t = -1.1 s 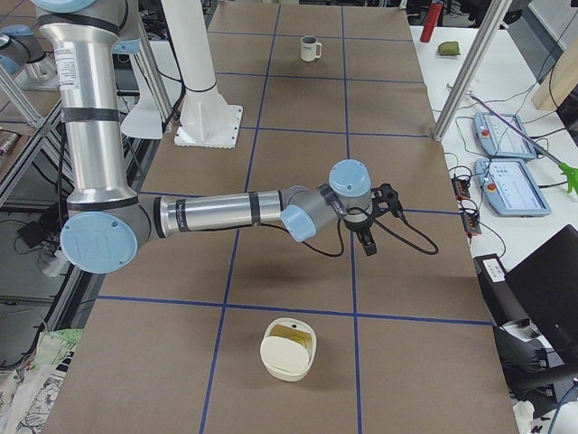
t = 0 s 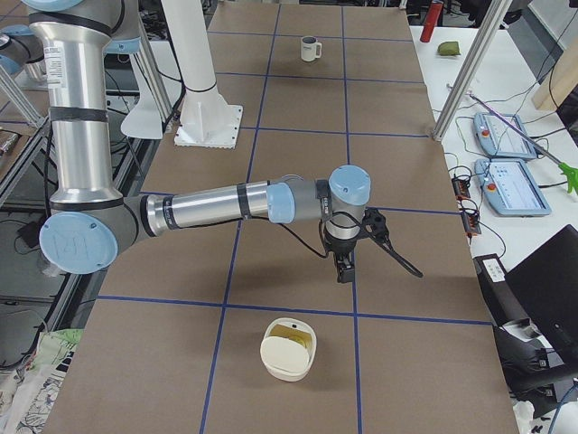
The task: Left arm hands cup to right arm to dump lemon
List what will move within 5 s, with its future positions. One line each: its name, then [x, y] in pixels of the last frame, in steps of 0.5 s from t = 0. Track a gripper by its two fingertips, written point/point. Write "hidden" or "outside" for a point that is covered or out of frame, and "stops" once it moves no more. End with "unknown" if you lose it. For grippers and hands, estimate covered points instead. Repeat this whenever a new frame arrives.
robot's right gripper: [331, 251]/[342, 279] [326, 255]/[336, 283] [325, 256]/[334, 285] [321, 256]/[329, 286] [321, 257]/[329, 286] [321, 257]/[328, 286] [321, 256]/[329, 285] [321, 251]/[330, 281] stops

